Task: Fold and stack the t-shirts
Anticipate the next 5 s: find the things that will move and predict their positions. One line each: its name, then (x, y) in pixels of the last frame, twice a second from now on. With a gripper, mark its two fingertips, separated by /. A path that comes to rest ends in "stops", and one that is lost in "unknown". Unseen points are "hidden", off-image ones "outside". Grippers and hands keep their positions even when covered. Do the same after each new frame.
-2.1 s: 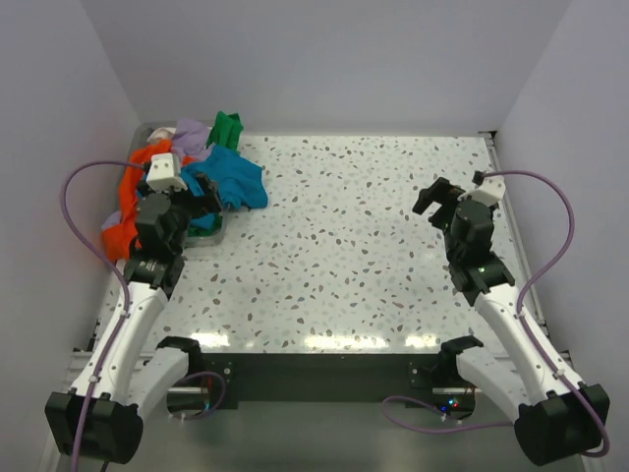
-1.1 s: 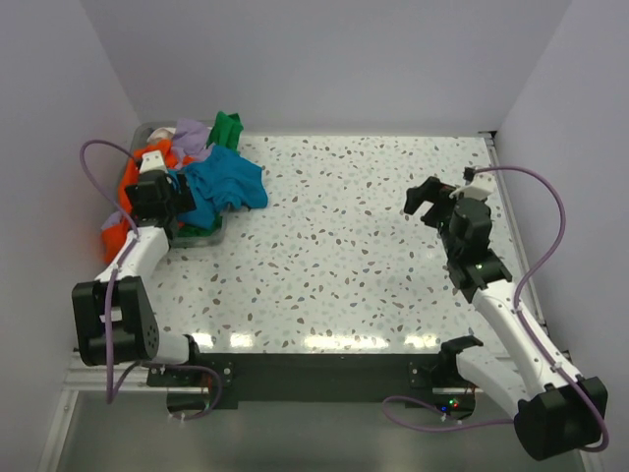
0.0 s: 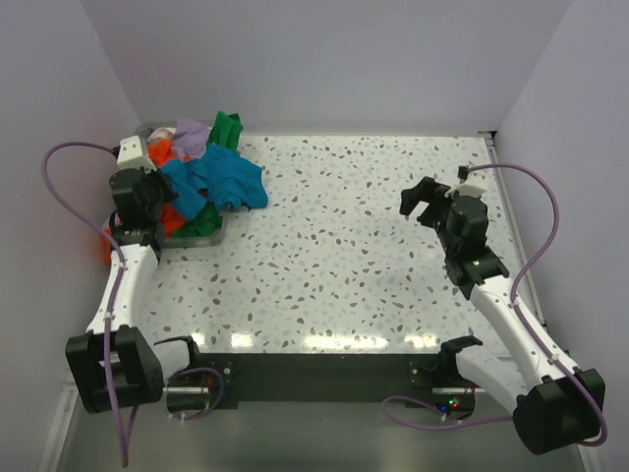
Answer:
teal t-shirt: (216, 182) (250, 161) (338, 175) (352, 252) (352, 252) (353, 251) (357, 247) (364, 225) (377, 193) (376, 209) (375, 217)
robot's left gripper: (167, 176)/(167, 176) (255, 120)/(255, 120) (319, 103)/(319, 103) (261, 192)/(278, 191) (308, 219)/(327, 228) (310, 227)/(330, 236) (317, 228)/(317, 228) (271, 192)/(271, 192) (246, 177)/(246, 177) (253, 198)/(273, 199) (276, 189)/(294, 190)
robot's right gripper: (404, 191)/(435, 200) (398, 183)/(429, 191) (406, 183)/(439, 193) (397, 202)/(427, 211) (403, 234)/(434, 245) (405, 247)/(433, 259) (416, 251)/(416, 251) (455, 184)/(455, 184) (499, 140)/(499, 140) (417, 144)/(442, 152) (408, 181)/(433, 191)

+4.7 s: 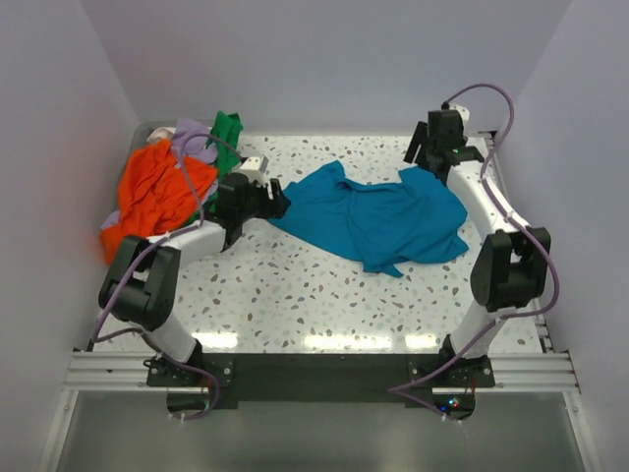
teal t-shirt: (375, 217) (375, 217) (375, 217) (375, 217) (370, 212) (362, 205) (362, 205) (361, 204) (355, 201) (344, 195) (354, 179)
robot's left gripper: (269, 199)/(288, 202) (281, 172)/(299, 174) (286, 177)/(303, 178) (293, 182)/(295, 183) (275, 179)/(275, 179) (244, 169)/(244, 169) (247, 169)/(247, 169) (248, 169)/(248, 169) (231, 149)/(231, 149) (209, 133)/(209, 133) (231, 142)/(231, 142)
robot's right gripper: (414, 157)/(438, 165) (404, 188)/(428, 197) (399, 186)/(423, 194) (399, 190)/(422, 198) (375, 218)/(399, 222) (385, 261)/(406, 266) (365, 265)/(382, 268) (367, 262)/(368, 262) (392, 197)/(392, 197) (440, 174)/(440, 174) (456, 128)/(456, 128)

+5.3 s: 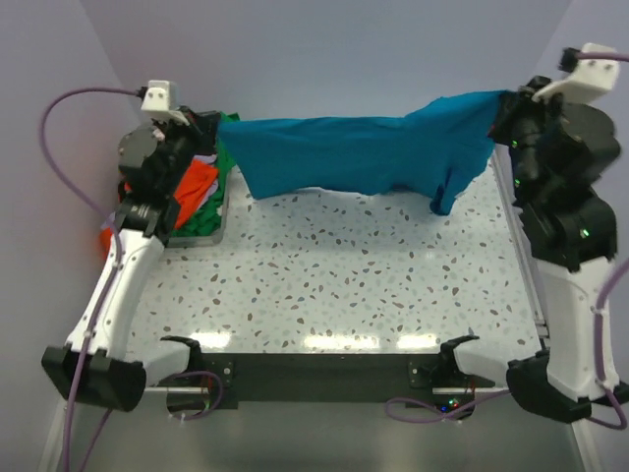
teal t-shirt: (369, 152) (369, 151) (369, 150) (375, 142) (380, 177) (358, 242) (339, 258) (339, 258) (339, 256) (345, 249) (350, 246)
robot's left gripper: (217, 113)/(217, 113) (186, 77)/(186, 77) (250, 114)/(250, 114) (220, 96)/(220, 96) (166, 73)/(166, 73) (249, 112)/(260, 113) (259, 140)/(284, 142) (263, 185)/(287, 188) (273, 191)/(295, 194) (287, 177)/(308, 180) (285, 177)/(307, 180)
robot's right gripper: (508, 91)/(508, 91) (602, 67)/(602, 67) (456, 78)/(456, 78) (548, 62)/(548, 62) outside (441, 87)/(446, 88) (402, 144)/(434, 146) (373, 196)/(402, 200) (375, 194)/(403, 198) (397, 185)/(424, 193) (399, 186)/(426, 193)

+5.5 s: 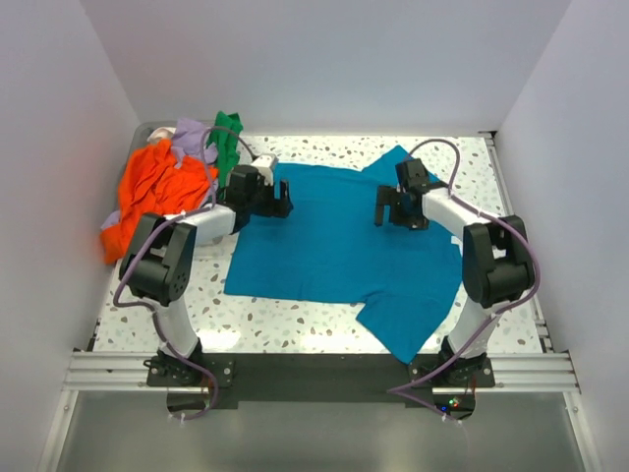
teal t-shirt: (354, 243) (349, 228) (347, 215) stops
robot's left gripper: (268, 202)/(291, 206) (267, 201)/(289, 204) (268, 180)/(290, 182) (247, 195)/(272, 196) (223, 242)/(243, 239) (219, 256)/(233, 251) (224, 250)/(236, 245) (231, 245)/(231, 245) (236, 245)/(236, 245) (237, 238)/(237, 238) (237, 244)/(237, 244)
robot's right gripper: (379, 224)/(410, 228) (385, 223)/(415, 227) (383, 201)/(412, 205) (383, 203)/(413, 208) (381, 199)/(410, 204) (379, 200)/(409, 205) (380, 198)/(409, 203) (380, 200)/(410, 205) (368, 230)/(397, 232) (397, 276)/(422, 280) (398, 306)/(415, 309)

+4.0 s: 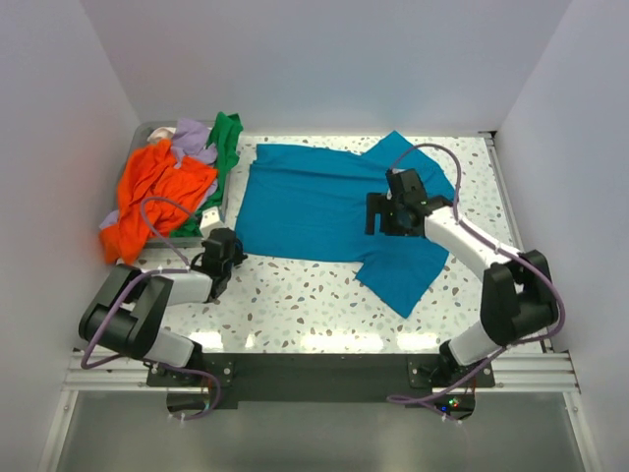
robot's left gripper: (236, 245)/(236, 245) (237, 238)/(237, 238) (237, 244)/(237, 244) (237, 244)/(237, 244) (236, 245)/(236, 245) (235, 245)/(235, 245) (231, 246)/(231, 246) (226, 252)/(226, 252) (237, 245)/(237, 245) (242, 226)/(242, 226) (242, 212)/(242, 212)
robot's right gripper: (368, 230)/(397, 232) (397, 276)/(422, 280) (398, 306)/(415, 309) (402, 312)/(412, 315) (403, 311)/(412, 313) (407, 314)/(407, 314) (410, 321)/(410, 321) (410, 319)/(410, 319) (407, 276)/(407, 276) (400, 226)/(400, 226) (418, 191)/(418, 191)

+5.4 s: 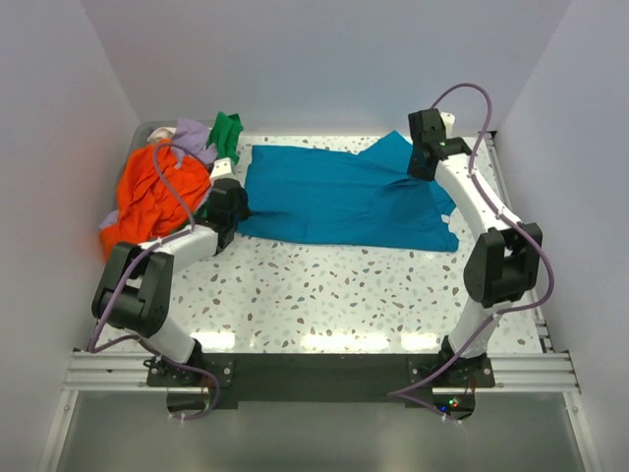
teal t-shirt: (350, 197) (350, 195) (351, 194) (351, 194) (351, 194) (352, 196) (352, 200) (352, 212) (351, 219) (354, 223) (357, 227)
robot's left gripper: (242, 203)/(242, 203) (240, 193)/(240, 193) (240, 189)/(240, 189) (237, 182)/(257, 177) (269, 180)/(290, 180) (282, 206)/(301, 207) (279, 213)/(298, 214) (276, 227)/(294, 228) (275, 234)/(294, 236) (282, 225)/(301, 227) (283, 237)/(300, 239)
robot's right gripper: (423, 175)/(423, 175) (422, 168)/(422, 168) (430, 168)/(430, 168) (417, 156)/(443, 162) (406, 186)/(434, 193) (399, 231)/(424, 237) (401, 239)/(426, 246) (404, 252)/(429, 260) (401, 246)/(426, 254) (391, 242)/(414, 249) (403, 260)/(429, 268)

